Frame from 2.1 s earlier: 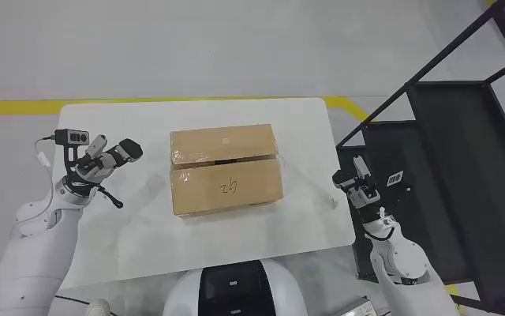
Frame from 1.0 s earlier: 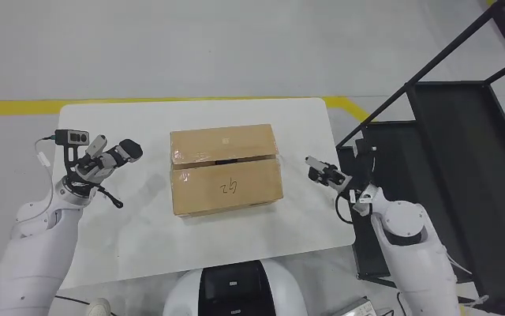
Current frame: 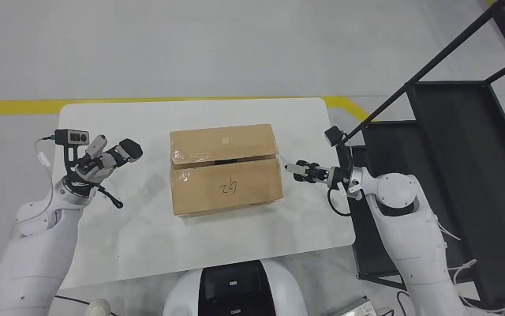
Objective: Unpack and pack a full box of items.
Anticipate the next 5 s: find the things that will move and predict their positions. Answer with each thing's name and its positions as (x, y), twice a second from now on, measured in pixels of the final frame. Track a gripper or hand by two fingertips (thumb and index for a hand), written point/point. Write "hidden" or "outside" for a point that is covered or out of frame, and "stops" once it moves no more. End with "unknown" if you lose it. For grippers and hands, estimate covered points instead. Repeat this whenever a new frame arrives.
robot's left gripper: (140, 143)/(100, 138) (140, 143)/(100, 138) (140, 143)/(100, 138) (140, 143)/(100, 138) (140, 143)/(100, 138) (140, 143)/(100, 138) (142, 145)/(103, 140) (162, 175)/(133, 171) (178, 159)/(158, 152) (182, 126)/(155, 116) (176, 95)/(165, 72)
robot's right gripper: (287, 167)/(294, 170) (274, 164)/(286, 163) (273, 190)/(273, 180) (265, 246)/(260, 219) (246, 261)/(259, 231) (243, 277)/(255, 240) (277, 254)/(264, 221) (295, 236)/(273, 212) (297, 232)/(275, 210) (295, 233)/(275, 211) (299, 229)/(279, 208)

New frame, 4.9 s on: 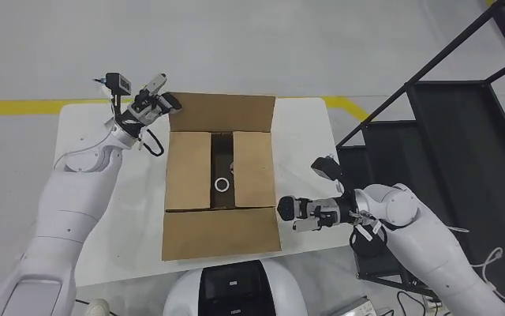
brown cardboard box: (220, 174) (220, 174) (220, 174) (220, 174) (220, 174) (220, 174) (220, 174) (219, 174) (207, 182) stops
robot's left gripper: (179, 97)/(162, 76) (173, 103)/(190, 84) (171, 110)/(195, 94) (162, 114)/(155, 98) (145, 153)/(133, 155) (145, 153)/(133, 155) (145, 153)/(136, 154) (148, 153)/(141, 155) (138, 147)/(110, 156) (99, 140)/(9, 159) (92, 132)/(20, 147)
robot's right gripper: (298, 230)/(278, 208) (299, 227)/(280, 207) (297, 227)/(279, 208) (262, 221)/(260, 204) (220, 182)/(243, 187) (218, 183)/(242, 187) (205, 187)/(234, 188) (179, 195)/(207, 196) (133, 207)/(161, 191) (103, 193)/(138, 186) (106, 201)/(147, 192)

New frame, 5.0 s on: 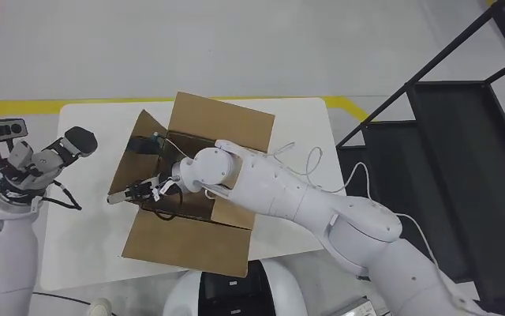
brown cardboard box: (207, 182) (207, 182) (207, 182) (207, 182) (206, 182) (205, 182) (205, 182) (205, 182) (208, 184) (218, 188) (226, 193)
robot's left gripper: (92, 132)/(20, 147) (98, 137)/(27, 155) (172, 159)/(144, 170) (214, 172)/(222, 187) (209, 167)/(231, 179) (201, 160)/(223, 176) (203, 167)/(225, 181) (146, 129)/(155, 128) (148, 165)/(168, 158) (172, 189)/(189, 185) (166, 176)/(172, 172)
robot's right gripper: (106, 201)/(147, 192) (144, 215)/(175, 200) (215, 195)/(235, 190) (244, 187)/(258, 186) (246, 186)/(260, 187) (244, 187)/(257, 187) (238, 192)/(252, 192) (214, 195)/(233, 195) (225, 189)/(243, 189) (226, 188)/(245, 188) (218, 190)/(239, 192)

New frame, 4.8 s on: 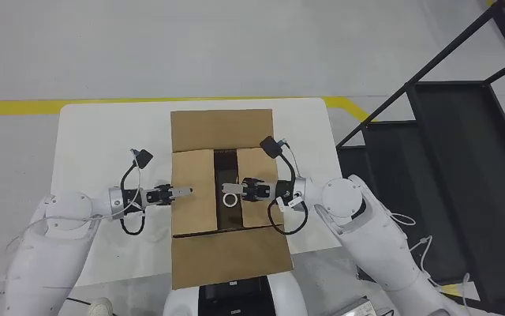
robot's left gripper: (177, 193)/(191, 190) (142, 158)/(121, 154) (129, 144)/(91, 140) (142, 142)/(105, 137) (143, 157)/(147, 141) (156, 171)/(168, 157) (169, 180)/(182, 168) (169, 172)/(171, 168) (219, 169)/(228, 161) (236, 164)/(257, 161) (243, 175)/(265, 170)
robot's right gripper: (222, 188)/(242, 189) (200, 207)/(225, 207) (162, 235)/(188, 214) (129, 243)/(161, 219) (132, 247)/(163, 219) (188, 236)/(208, 205) (199, 239)/(212, 209) (225, 220)/(231, 200) (270, 195)/(271, 188) (280, 197)/(281, 192) (278, 199)/(279, 192)

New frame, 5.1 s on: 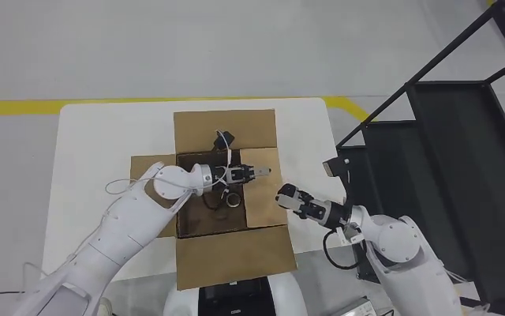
robot's left gripper: (248, 174)/(269, 170) (275, 167)/(281, 165) (285, 164)/(288, 157) (235, 150)/(224, 159) (197, 154)/(175, 167) (187, 153)/(159, 163) (162, 149)/(127, 163) (156, 148)/(125, 162) stops
robot's right gripper: (278, 200)/(279, 193) (277, 227)/(275, 205) (281, 198)/(292, 198) (290, 179)/(300, 194) (277, 177)/(292, 197) (274, 173)/(288, 187) (230, 183)/(264, 183) (217, 184)/(258, 180) stops

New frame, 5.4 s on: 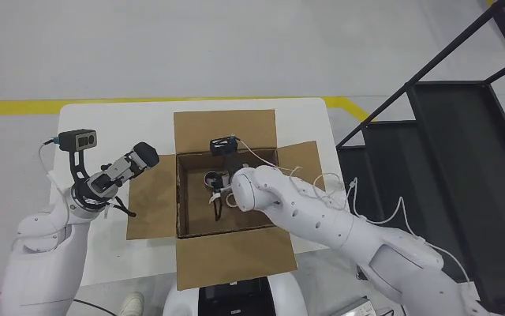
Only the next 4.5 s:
dark metal cylinder: (212, 179) hidden hidden (215, 185) (225, 184) (247, 180) (262, 179) (259, 179) (260, 177) (268, 177)
robot's left gripper: (156, 148)/(125, 162) (156, 148)/(125, 162) (156, 148)/(125, 162) (156, 148)/(125, 162) (156, 148)/(125, 162) (199, 188)/(188, 202) (199, 185)/(208, 192) (201, 180)/(211, 185) (203, 181)/(223, 175) (193, 179)/(215, 168)
robot's right gripper: (204, 183)/(246, 172) (186, 191)/(228, 178) (196, 183)/(218, 178) (200, 186)/(217, 183) (213, 185)/(229, 183) (242, 180)/(259, 179) (259, 179)/(274, 179) (252, 181)/(267, 179) (252, 177)/(266, 176) (265, 175)/(279, 175)

